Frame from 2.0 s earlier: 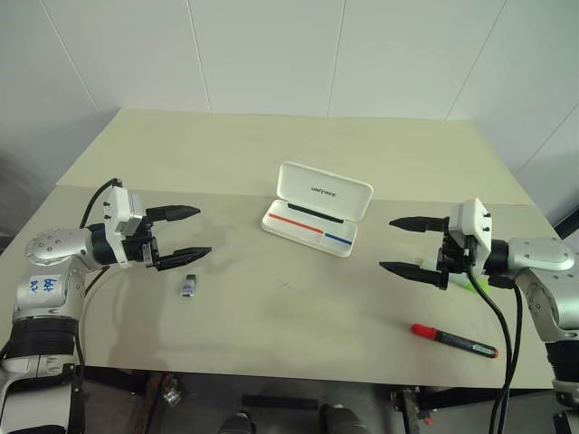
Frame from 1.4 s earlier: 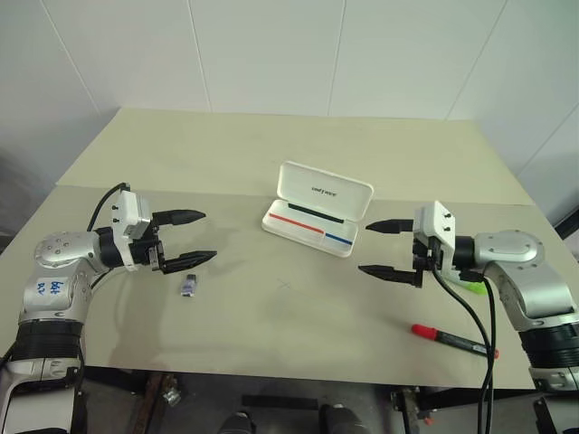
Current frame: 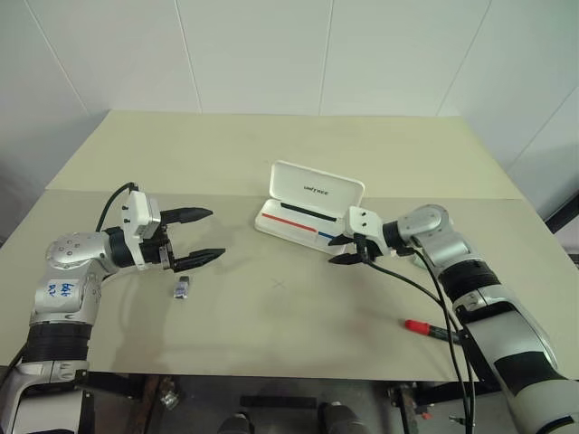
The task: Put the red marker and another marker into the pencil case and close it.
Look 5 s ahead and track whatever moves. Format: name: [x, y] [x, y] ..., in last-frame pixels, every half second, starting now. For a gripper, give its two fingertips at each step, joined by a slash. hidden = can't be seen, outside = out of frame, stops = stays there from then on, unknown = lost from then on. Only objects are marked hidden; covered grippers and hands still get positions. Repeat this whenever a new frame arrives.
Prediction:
white pencil case: [309, 208] [297, 205] [287, 212] [290, 249] [293, 261] [295, 262] [295, 262] [301, 261] stops
red-capped black marker: [447, 335] [442, 332] [440, 330] [443, 332] [443, 332] [446, 334] [446, 334] [452, 337] [452, 337] [448, 331] [435, 307]
left gripper: [214, 212]/[226, 250] [204, 212]/[214, 250] [205, 208]/[215, 248] [196, 220]/[207, 258] [194, 227]/[205, 265] [194, 227]/[205, 264] [194, 225]/[205, 263] [210, 235]/[218, 275] [232, 243]/[236, 283] stops
right gripper: [327, 244]/[328, 261] [327, 248]/[327, 252] [323, 250]/[323, 255] [335, 283]/[336, 287] [334, 300]/[335, 304] [336, 293]/[339, 312] [328, 286]/[332, 311] [391, 263]/[388, 304] [437, 307]/[432, 347] [446, 313]/[440, 349] [431, 294]/[426, 318]

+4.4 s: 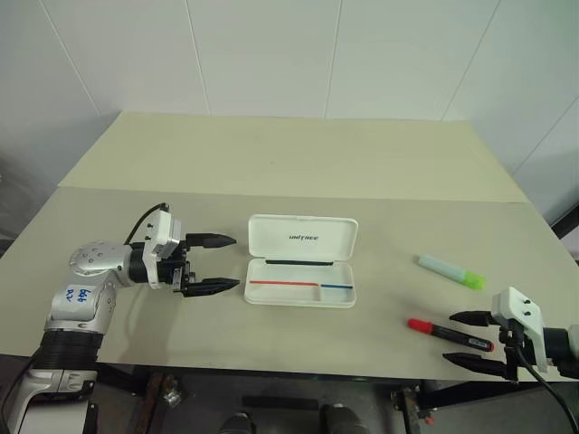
red-capped black marker: [451, 335] [438, 312] [425, 289] [372, 263] [319, 263] [299, 271] [297, 274] stops
left gripper: [237, 241]/[241, 281] [233, 241]/[237, 281] [228, 241]/[233, 281] [208, 238]/[215, 278] [196, 240]/[204, 279] [186, 243]/[198, 282] [194, 242]/[205, 280] [207, 239]/[218, 278] [238, 226]/[245, 266] [267, 225]/[271, 266] [270, 228]/[273, 269]
right gripper: [449, 317]/[442, 355] [434, 298]/[428, 324] [419, 279]/[414, 293] [361, 254]/[359, 266] [311, 255]/[309, 267] [293, 263]/[292, 275] [299, 258]/[297, 280] [311, 246]/[310, 286] [375, 243]/[369, 284] [440, 250]/[427, 284] [457, 261]/[442, 289]

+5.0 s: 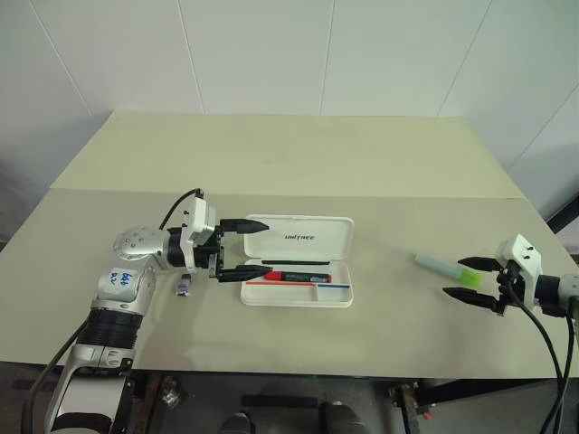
green highlighter: [448, 270] [447, 269] [430, 268] [404, 273] [355, 281] [309, 283] [280, 285] [271, 295] [274, 292] stops
left gripper: [270, 228]/[273, 269] [263, 230]/[266, 272] [257, 229]/[261, 271] [245, 236]/[248, 278] [228, 244]/[234, 284] [214, 252]/[222, 290] [210, 256]/[218, 294] [209, 256]/[218, 295] [208, 255]/[218, 293] [210, 253]/[220, 291] [212, 255]/[223, 291]
right gripper: [457, 261]/[442, 289] [459, 259]/[443, 285] [438, 263]/[428, 279] [412, 268]/[405, 285] [363, 274]/[358, 293] [318, 275]/[314, 295] [289, 275]/[284, 295] [279, 283]/[274, 304] [280, 281]/[277, 302] [278, 269]/[278, 307] [291, 275]/[296, 322]

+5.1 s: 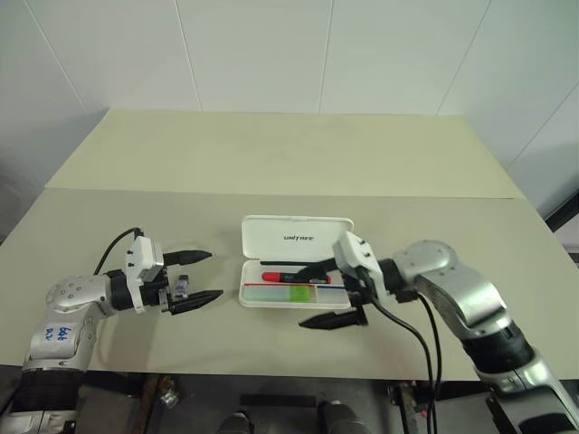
small eraser in purple sleeve: [182, 287] [185, 285] [188, 284] [191, 283] [192, 284] [199, 275] [217, 273] [269, 270] [309, 274] [332, 284] [343, 290]
left gripper: [213, 255]/[223, 291] [199, 267]/[225, 291] [187, 273]/[221, 287] [174, 276]/[211, 283] [185, 279]/[199, 281] [195, 271]/[204, 274] [214, 269]/[222, 274] [268, 263]/[273, 270] [306, 266]/[307, 278] [331, 277]/[332, 287] [343, 284]/[345, 292]
right gripper: [293, 276]/[299, 325] [353, 246]/[350, 290] [372, 233]/[366, 276] [374, 233]/[367, 276] [374, 234]/[369, 277] [377, 235]/[371, 278] [384, 236]/[378, 277] [406, 247]/[401, 289] [419, 256]/[411, 297] [420, 260]/[409, 302] [422, 262]/[408, 304]

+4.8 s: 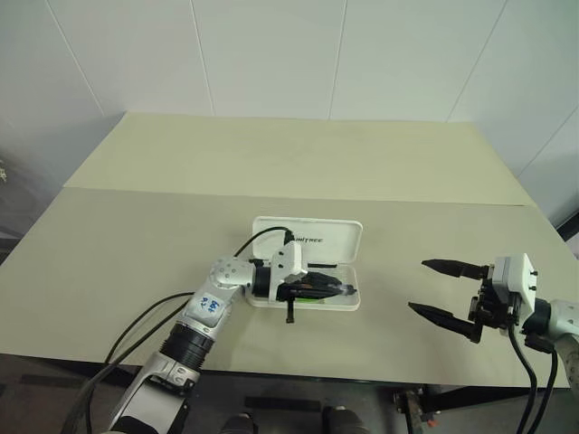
white pencil case: [305, 263] [305, 263] [305, 263] [305, 263] [305, 263] [305, 263] [305, 263] [305, 267] [307, 278] [306, 281] [305, 284]
left gripper: [342, 283]/[344, 291] [344, 284]/[346, 293] [348, 277]/[351, 304] [326, 260]/[333, 303] [265, 233]/[275, 261] [227, 218]/[233, 228] [236, 217]/[238, 221] [259, 222]/[261, 226] [271, 237]/[273, 241] [281, 256]/[283, 260] [291, 275]/[293, 279]
right gripper: [422, 262]/[408, 304] [422, 262]/[407, 303] [421, 258]/[406, 299] [418, 254]/[404, 294] [412, 246]/[400, 287] [401, 235]/[393, 277] [394, 231]/[386, 273] [392, 233]/[384, 275] stops

